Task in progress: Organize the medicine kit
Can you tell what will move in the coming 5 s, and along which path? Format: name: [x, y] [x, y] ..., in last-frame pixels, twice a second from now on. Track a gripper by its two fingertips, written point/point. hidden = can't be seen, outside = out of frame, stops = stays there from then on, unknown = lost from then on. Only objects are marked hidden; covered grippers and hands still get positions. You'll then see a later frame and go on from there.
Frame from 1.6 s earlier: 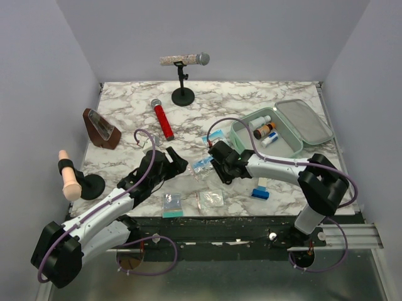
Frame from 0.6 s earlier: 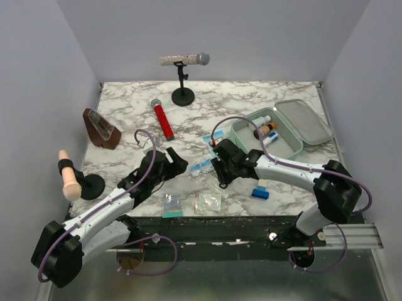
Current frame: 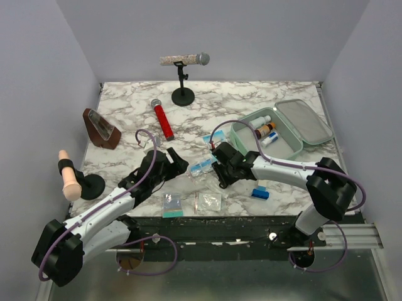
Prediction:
small black-handled scissors: [220, 177] [219, 176] [218, 175] [223, 172] [227, 165] [234, 149] [233, 147] [240, 145] [259, 142] hidden hidden
white gauze packet: [218, 184] [218, 184] [218, 183] [225, 182] [229, 177] [233, 163] [230, 179] stops
robot's left gripper: [174, 168]/[188, 163] [174, 168]/[188, 163] [174, 169]/[188, 163] [174, 168]/[188, 163] [175, 168]/[188, 162] [189, 163]/[202, 158] [219, 152]/[227, 151] [215, 157]/[226, 153] [206, 162]/[218, 158] [203, 166]/[214, 162] [202, 166]/[214, 162]
robot's right gripper: [222, 183]/[228, 179] [220, 183]/[226, 179] [221, 181]/[224, 179] [229, 178]/[231, 176] [233, 171]/[236, 170] [239, 157]/[241, 156] [238, 157]/[240, 156] [245, 153]/[247, 153] [264, 142]/[266, 141] [259, 151]/[261, 150] [257, 153]/[259, 152]

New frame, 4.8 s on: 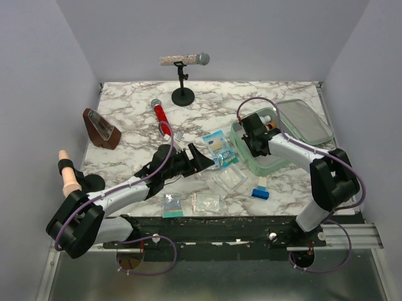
robot's left gripper: [203, 166]/[214, 162] [202, 167]/[213, 162] [201, 168]/[213, 163] [203, 169]/[216, 166] [217, 173]/[228, 174] [220, 175]/[227, 177] [221, 177]/[221, 177] [214, 172]/[225, 175] [216, 178]/[219, 179] [217, 178]/[217, 178] [216, 171]/[221, 172]
robot's right gripper: [258, 151]/[260, 150] [256, 153]/[259, 151] [254, 147]/[260, 145] [243, 148]/[251, 145] [245, 162]/[254, 159] [247, 169]/[256, 166] [248, 167]/[257, 164] [249, 166]/[257, 163] stops

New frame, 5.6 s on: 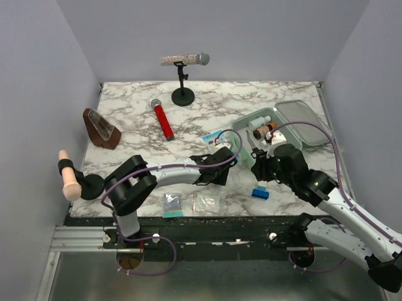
white gauze packet: [227, 178] [226, 178] [235, 164] [257, 151] [272, 145] [280, 148] [282, 150] [282, 150] [280, 150] stops
robot's left gripper: [215, 178]/[224, 180] [220, 179]/[220, 179] [225, 163]/[225, 163] [250, 140]/[250, 140] [266, 135]/[266, 135] [278, 137]/[278, 137] [282, 141]/[283, 143] [278, 134]/[281, 141] [273, 131]/[282, 148] [266, 108]/[281, 123] [222, 109]/[241, 112]
robot's right gripper: [252, 168]/[261, 165] [252, 168]/[261, 165] [260, 157]/[271, 155] [278, 154]/[289, 155] [279, 157]/[290, 158] [279, 159]/[290, 159] [281, 159]/[292, 159] [280, 159]/[291, 160] [280, 160]/[291, 160] [286, 161]/[294, 162] [288, 152]/[288, 152]

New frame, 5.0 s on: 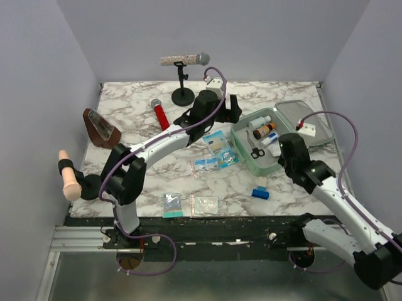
small black-handled scissors: [254, 145] [254, 145] [254, 145] [254, 145] [254, 145] [254, 145] [254, 145] hidden hidden [242, 142] [242, 142]
white gauze packet: [278, 149] [278, 149] [278, 150] [278, 151] [277, 152] [278, 151] [277, 151] [273, 152] [269, 154] [265, 154] [264, 152]
large blue plastic pouch: [220, 148] [220, 148] [220, 148] [220, 148] [220, 148] [220, 148] [219, 148] [218, 148] [217, 148] [212, 145] [213, 145]
mint green medicine case: [281, 135] [281, 135] [281, 135] [281, 135] [281, 135] [281, 135] [280, 136] [279, 138] [278, 140] stops
robot's left gripper: [222, 108]/[240, 110] [218, 124]/[236, 126] [213, 129]/[231, 131] [211, 132]/[229, 134] [207, 137]/[225, 138] [200, 141]/[219, 142] [196, 143]/[214, 144] [181, 153]/[200, 150] [180, 156]/[198, 152] [179, 157]/[196, 151] [187, 148]/[204, 142]
robot's right gripper: [287, 153]/[287, 153] [282, 142]/[282, 142] [284, 152]/[284, 152] [287, 149]/[287, 149] [264, 151]/[264, 151] [271, 153]/[271, 153] [266, 143]/[268, 143] [255, 159]/[257, 159] [237, 152]/[240, 153] [232, 143]/[234, 143] [245, 144]/[249, 145]

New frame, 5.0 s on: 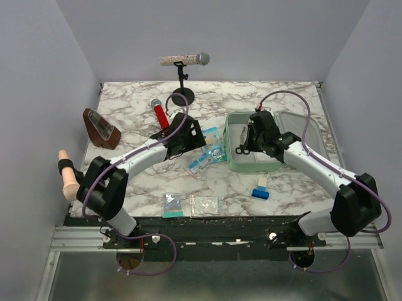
large blue plastic pouch: [213, 145] [213, 145] [208, 147] [203, 150] [212, 134] [242, 132] [243, 134] [240, 138] [240, 140] stops
small bag of blue wipes: [199, 165] [199, 165] [193, 166] [187, 168] [175, 167] [175, 167] [175, 167] [175, 167] [175, 167] [175, 167] hidden
robot's left gripper: [187, 148]/[204, 142] [196, 143]/[210, 139] [199, 143]/[203, 142] [196, 144]/[196, 144] [205, 126]/[205, 126] [240, 122]/[240, 122] [237, 126]/[237, 126] [229, 129]/[233, 127] [222, 122]/[232, 119] [165, 163]/[186, 159] [161, 178]/[180, 174]
robot's right gripper: [245, 144]/[248, 145] [255, 157]/[258, 157] [255, 159]/[258, 159] [255, 158]/[259, 158] [258, 155]/[262, 156] [265, 155]/[269, 156] [267, 155]/[270, 155] [268, 155]/[272, 155] [268, 155]/[272, 156] [262, 160]/[265, 160] [259, 166]/[262, 166]

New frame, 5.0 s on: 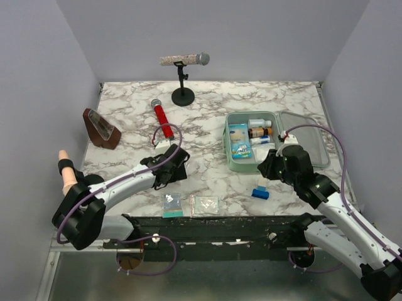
small bag with teal strip: [172, 205] [172, 205] [174, 205] [184, 189] [222, 143] [240, 130] [241, 141] [240, 141] [239, 139] [239, 137] [239, 136]
robot's left gripper: [161, 179]/[180, 175] [163, 198]/[182, 195] [164, 200]/[179, 197] [175, 190]/[176, 190] [229, 129]/[230, 129] [245, 126]/[246, 126] [235, 126]/[248, 127] [199, 134]/[213, 133] [177, 160]/[190, 159] [175, 172]/[193, 170] [166, 173]/[185, 169]
robot's right gripper: [259, 166]/[262, 166] [257, 170]/[260, 170] [256, 170]/[260, 170] [257, 169]/[260, 169] [258, 167]/[261, 167] [261, 165]/[265, 165] [260, 164]/[264, 164] [249, 150]/[253, 151] [239, 143]/[242, 143] [245, 138]/[249, 138] [252, 154]/[256, 154]

